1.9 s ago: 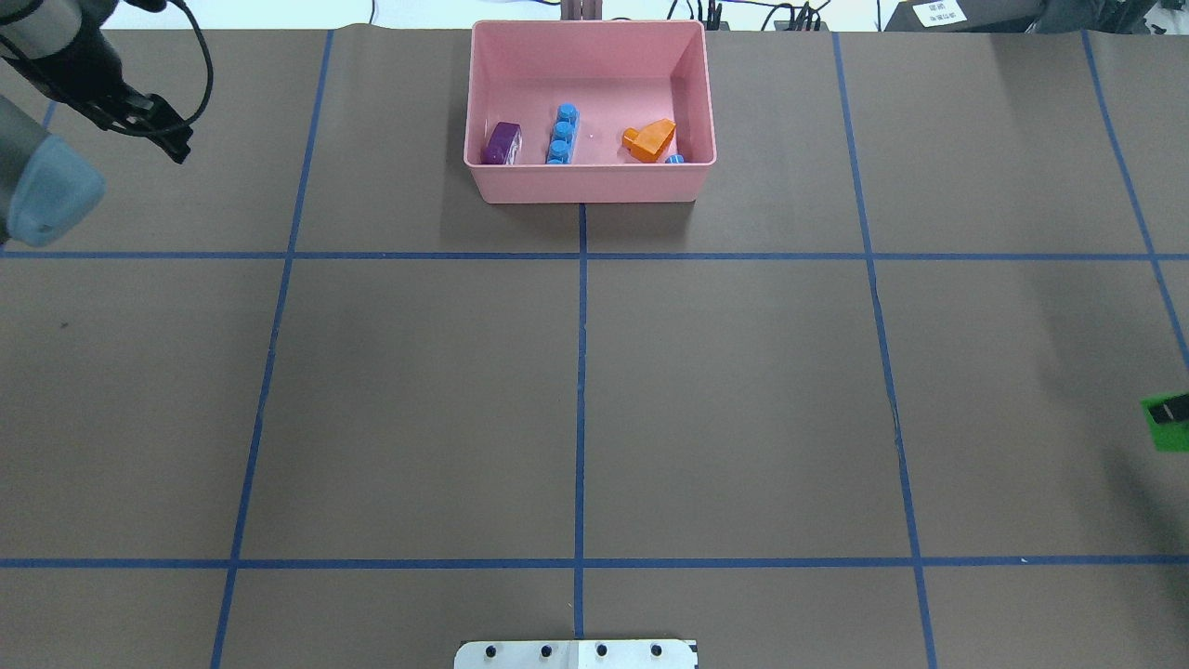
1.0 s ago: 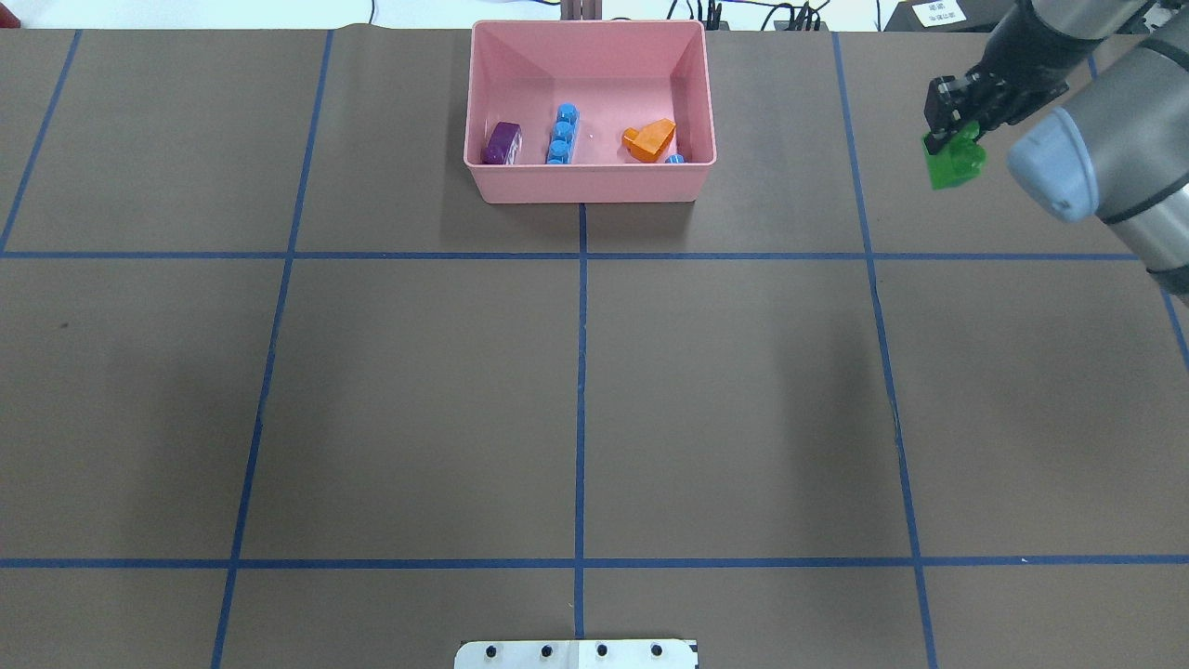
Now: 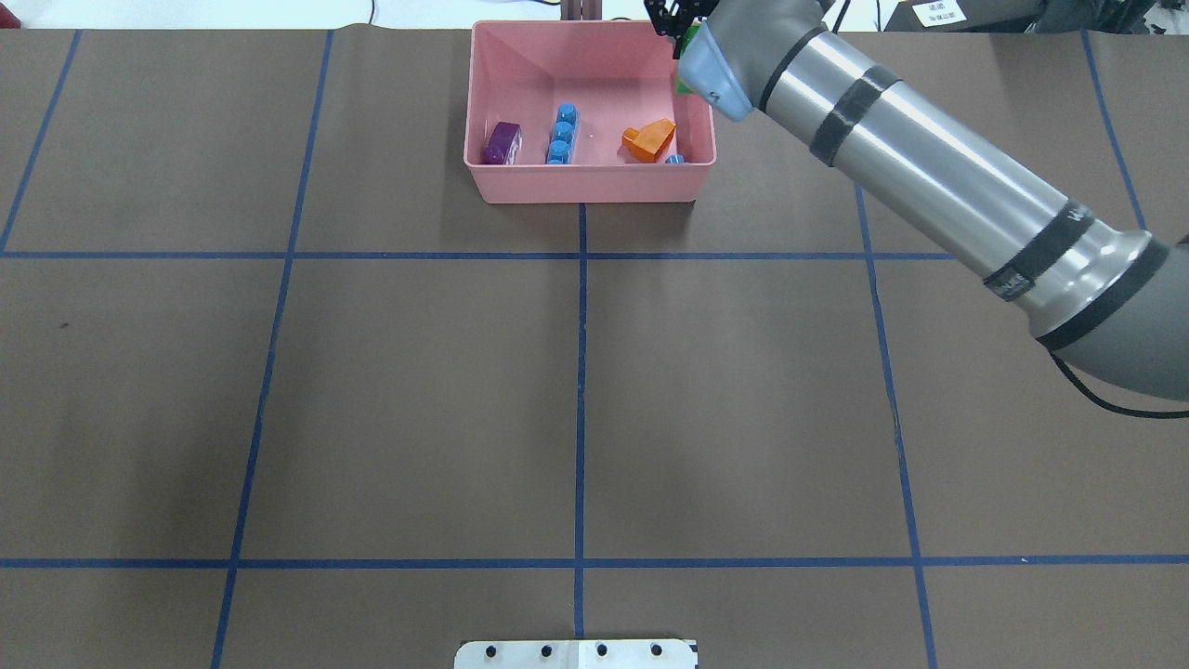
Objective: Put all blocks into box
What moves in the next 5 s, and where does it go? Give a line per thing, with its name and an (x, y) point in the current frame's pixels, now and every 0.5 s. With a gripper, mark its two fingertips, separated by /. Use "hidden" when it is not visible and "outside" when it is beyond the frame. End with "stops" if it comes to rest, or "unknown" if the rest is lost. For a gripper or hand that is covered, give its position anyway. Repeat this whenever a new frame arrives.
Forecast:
green block: (691, 61) (618, 94) hidden (609, 145) stops
robot's right gripper: (677, 54)/(703, 55) (598, 90)/(623, 92) (584, 101)/(636, 107) (590, 74)/(656, 84) (673, 45)/(746, 52) (860, 56)/(932, 59) (1090, 130)/(1160, 123) outside outside stops

